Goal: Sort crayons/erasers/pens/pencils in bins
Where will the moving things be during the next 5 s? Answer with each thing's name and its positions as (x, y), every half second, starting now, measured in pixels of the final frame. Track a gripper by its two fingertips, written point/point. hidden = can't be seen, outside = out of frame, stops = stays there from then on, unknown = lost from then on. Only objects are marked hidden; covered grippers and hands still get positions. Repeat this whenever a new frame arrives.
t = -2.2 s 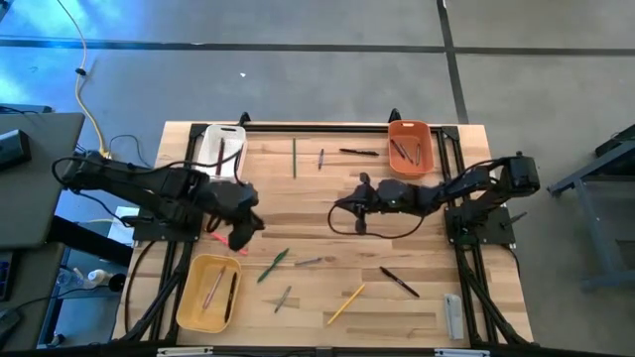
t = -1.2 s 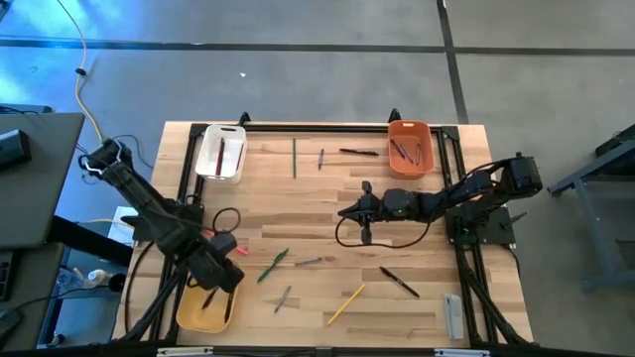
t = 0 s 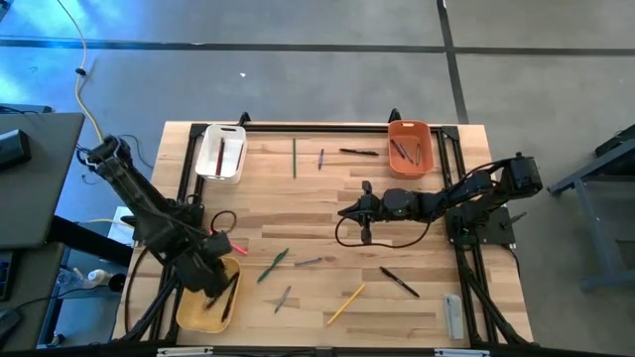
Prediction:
robot's left gripper: (226, 267)/(226, 268) (261, 243)/(261, 243) (273, 226)/(273, 226) (269, 208)/(269, 208) (251, 200)/(251, 200) (244, 192)/(244, 192) stops
robot's right gripper: (338, 214)/(338, 214) (338, 214)/(338, 214) (337, 209)/(337, 209) (331, 188)/(331, 188) (321, 172)/(321, 172) (316, 167)/(319, 166) (313, 166)/(320, 165) (319, 168)/(322, 167) (323, 170)/(329, 170) (317, 158)/(326, 157) (317, 165)/(323, 164)

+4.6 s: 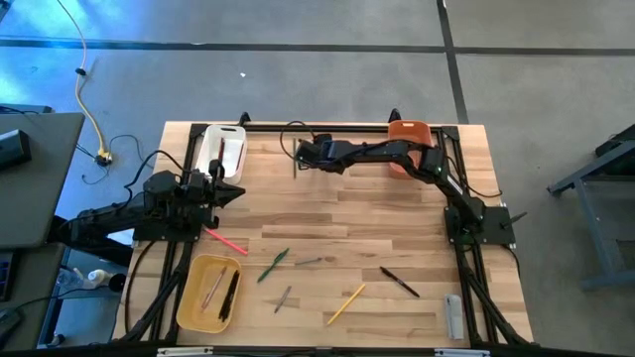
robot's right gripper: (318, 158)/(326, 157) (317, 165)/(323, 165) (321, 168)/(321, 168) (319, 181)/(320, 181) (315, 178)/(316, 178) (351, 160)/(351, 160) (403, 156)/(403, 156) (414, 152)/(414, 152) (413, 153)/(413, 153) (410, 149)/(416, 146) (386, 136)/(387, 135)

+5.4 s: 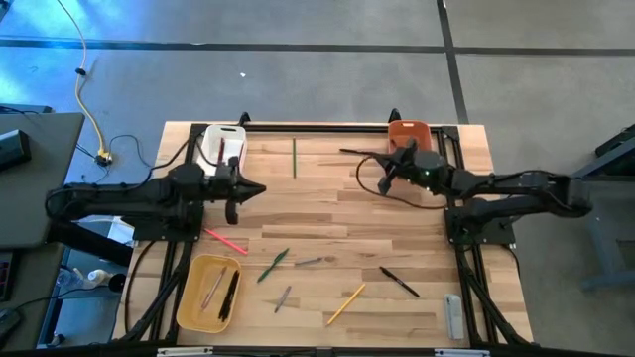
green pencil: (295, 158) (295, 158) (295, 158) (295, 158) (296, 163) (298, 167) (292, 176) (294, 178) (294, 179) (298, 183) hidden
robot's left gripper: (266, 188)/(266, 189) (288, 176)/(288, 176) (299, 168)/(302, 169) (294, 167)/(301, 170) (291, 171)/(296, 173) (284, 182)/(284, 182) (280, 184)/(280, 184) (282, 191)/(284, 194) (279, 191)/(283, 195) (281, 197)/(281, 197) (274, 185)/(274, 185)
robot's right gripper: (373, 155)/(373, 155) (367, 165)/(367, 165) stops

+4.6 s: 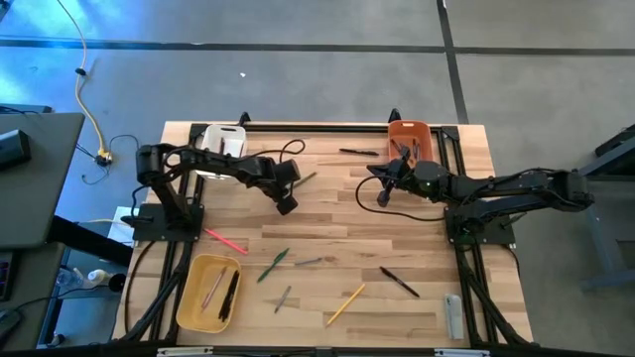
green pencil: (299, 183) hidden hidden hidden hidden hidden hidden (215, 157) stops
robot's left gripper: (281, 196)/(281, 196) (269, 179)/(269, 179) (229, 154)/(229, 154) (223, 159)/(223, 159) (224, 166)/(224, 166) (226, 170)/(226, 170) (242, 158)/(242, 158) (281, 194)/(281, 194) (276, 200)/(276, 200) (276, 206)/(276, 206) (276, 206)/(276, 206)
robot's right gripper: (367, 167)/(367, 167) (367, 167)/(367, 167) (367, 167)/(367, 167) (367, 167)/(367, 167) (366, 169)/(366, 169) (366, 169)/(366, 169) (366, 170)/(366, 170) (365, 176)/(365, 176) (375, 224)/(375, 224) (397, 272)/(400, 266) (402, 286)/(408, 278)

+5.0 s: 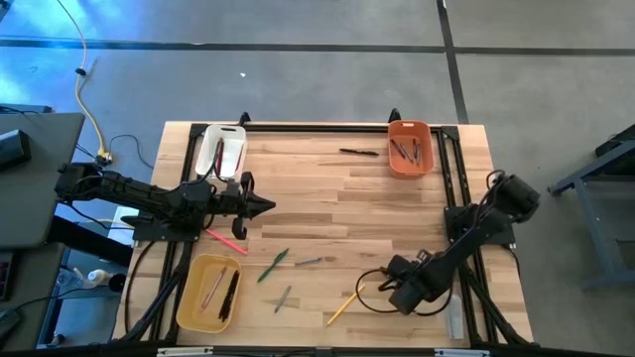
black pen: (399, 282) (378, 270) (358, 259) (334, 247) (306, 234) (295, 229) (295, 229) (290, 229) (262, 249) (228, 280) (221, 285)
robot's left gripper: (276, 206)/(276, 206) (275, 207)/(275, 207) (275, 207)/(275, 207) (275, 210)/(275, 211) (275, 218)/(272, 227) (291, 217)/(289, 229) (299, 221)/(298, 229) (298, 222)/(298, 224) (273, 239)/(273, 241) (231, 273)/(232, 274) (220, 271)/(221, 272)
robot's right gripper: (402, 286)/(408, 278) (403, 287)/(405, 284) (388, 273)/(388, 273) (326, 245)/(326, 245) (296, 236)/(296, 236) (295, 234)/(295, 234) (295, 234)/(295, 233) (296, 236)/(296, 226) (317, 230)/(318, 223) (322, 226)/(322, 226) (322, 226)/(322, 226)

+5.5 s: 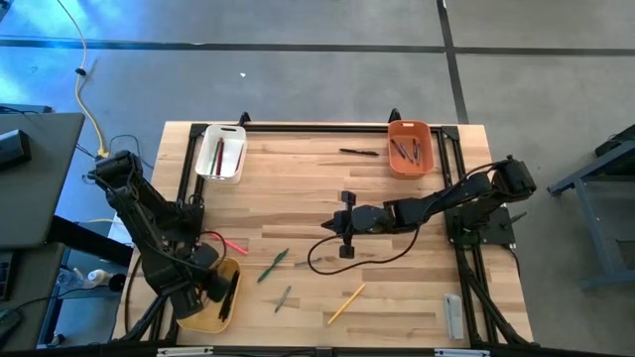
pink pencil: (225, 241) (225, 241) (225, 241) hidden (225, 241) (225, 241) (225, 241) (227, 241) (229, 239) hidden (261, 201)
pale pink pen: (213, 288) hidden (215, 289) (215, 289) (215, 289) (215, 289) (215, 289) (215, 289) (218, 288) (227, 285) (227, 285)
robot's left gripper: (213, 274)/(215, 276) (207, 277)/(211, 282) (237, 258)/(237, 258) (262, 262)/(262, 262) (256, 248)/(255, 251) (252, 250)/(248, 257) (249, 250)/(246, 255) (247, 250)/(245, 254) (252, 247)/(252, 248) (269, 228)/(269, 228) (271, 195)/(271, 195)

